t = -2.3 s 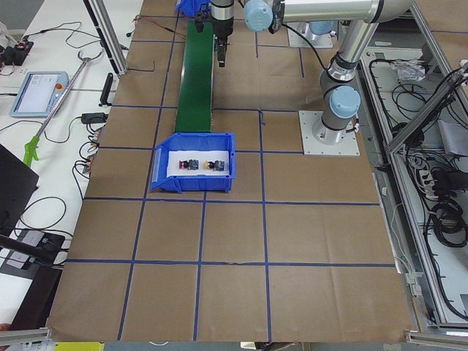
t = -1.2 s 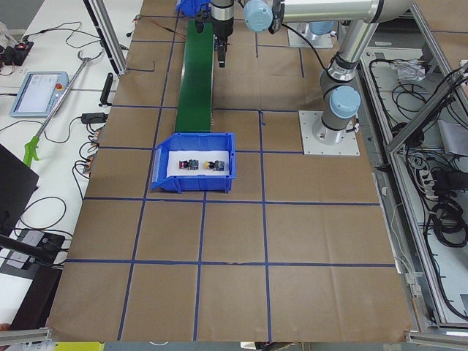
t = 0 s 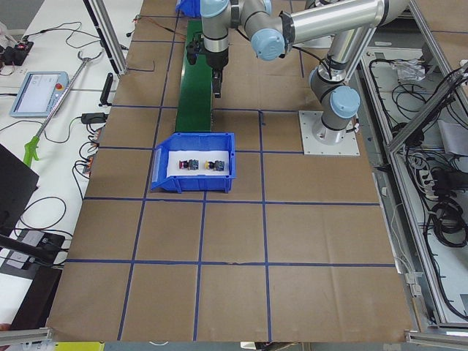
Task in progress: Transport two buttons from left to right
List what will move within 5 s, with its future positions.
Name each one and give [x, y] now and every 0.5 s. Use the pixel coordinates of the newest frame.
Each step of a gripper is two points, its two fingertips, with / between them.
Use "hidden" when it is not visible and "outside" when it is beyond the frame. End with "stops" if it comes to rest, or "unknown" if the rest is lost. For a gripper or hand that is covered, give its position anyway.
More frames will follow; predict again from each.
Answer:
yellow push button: [214, 165] [214, 165] [214, 165] [214, 165] [214, 165] [214, 164] [212, 160] [211, 155] [207, 143] [200, 120] [193, 98]
robot's left gripper: [218, 98]/[220, 82] [212, 127]/[214, 109] [204, 150]/[206, 131] [202, 160]/[204, 142] [212, 171]/[212, 153] [217, 174]/[217, 157] [217, 173]/[217, 160] [215, 168]/[215, 160] [209, 153]/[210, 145] [198, 132]/[199, 124] [197, 104]/[198, 97]

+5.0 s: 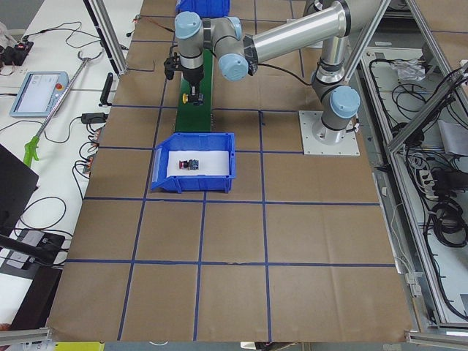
yellow push button: [193, 98] [193, 103] [193, 107] [192, 110] [193, 108] [193, 105] [193, 101] [194, 97] hidden hidden hidden
robot's left gripper: [197, 105]/[197, 98] [197, 107]/[198, 100] [197, 114]/[197, 108] [196, 115]/[196, 109] [193, 113]/[193, 100] [194, 100]/[195, 85] [195, 91]/[196, 76] [191, 115]/[194, 98] [194, 142]/[198, 123] [191, 154]/[194, 135] [188, 163]/[192, 145]

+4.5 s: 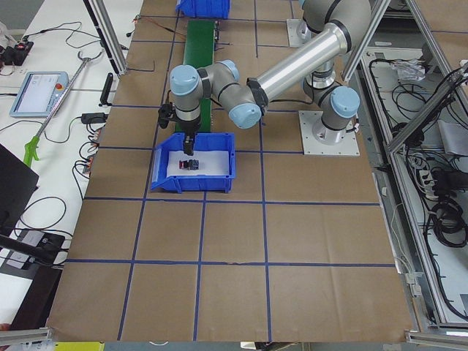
red push button: [189, 165] [189, 165] [189, 165] [189, 165] [189, 166] [189, 152] [189, 137] [189, 122] [191, 113] [192, 104] [195, 105]
robot's left gripper: [190, 154]/[194, 135] [188, 164]/[192, 145] [185, 172]/[189, 155] [186, 175]/[189, 157] [186, 173]/[188, 160] [183, 164]/[185, 157] [187, 144]/[188, 137] [186, 128]/[187, 121] [187, 97]/[187, 91] [190, 99]/[190, 94] [191, 108]/[191, 103]
robot's right gripper: outside outside outside outside outside outside outside [233, 1]/outside [221, 6]/outside [209, 9]/outside [203, 12]/[203, 4]

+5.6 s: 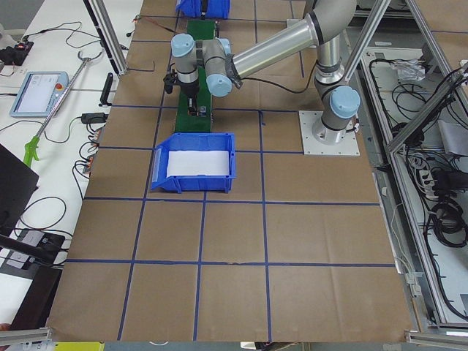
yellow push button: hidden hidden hidden hidden hidden [199, 39] [199, 37] [199, 34] [199, 26] [198, 16] [198, 9]
red push button: [197, 111] [196, 114] [194, 114] [192, 112] [192, 109] [193, 105] [193, 101] [194, 98] [194, 94] [194, 91] [195, 87]
robot's left gripper: [195, 114]/[195, 109] [193, 118]/[194, 113] [189, 117]/[189, 111] [187, 113]/[188, 99] [194, 96]/[195, 81] [215, 77]/[216, 62] [221, 72]/[221, 57] [218, 68]/[219, 54] stops
robot's right gripper: [203, 19]/[203, 13] [203, 25]/[203, 18] [203, 27]/[203, 21] [200, 31]/[201, 24] [198, 33]/[200, 27] [198, 36]/[200, 30] [199, 38]/[201, 31] [199, 38]/[202, 29] [199, 37]/[202, 29] [196, 25]/[197, 21] outside

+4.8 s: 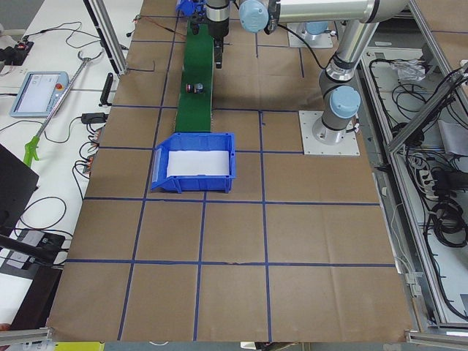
red push button: [195, 88] [195, 85] [195, 82] [195, 79] [196, 76] [196, 72] [196, 69] [196, 66] [197, 63] [197, 60] [197, 57]
robot's right gripper: [196, 1]/outside outside outside outside [215, 2]/outside [215, 3]/outside outside outside outside outside [199, 6]/outside

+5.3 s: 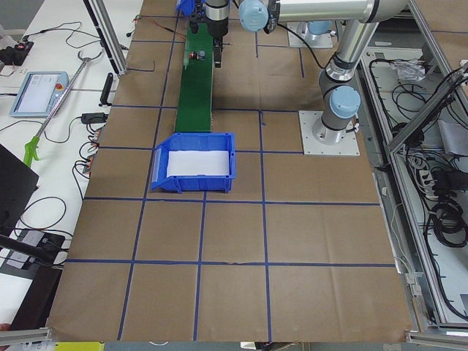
red push button: [197, 56] [197, 53] [197, 50] [197, 47] [198, 44] [198, 41] [198, 38] [199, 35] hidden hidden hidden
robot's right gripper: [199, 11]/[200, 4] [198, 15]/[200, 8] [196, 20]/[198, 14] [196, 22]/[197, 16] [196, 24]/[198, 18] [197, 27]/[199, 21] [196, 30]/[199, 25] [196, 34]/[198, 28] [196, 35]/[199, 28] [200, 35]/[202, 28] [202, 22]/[203, 18]

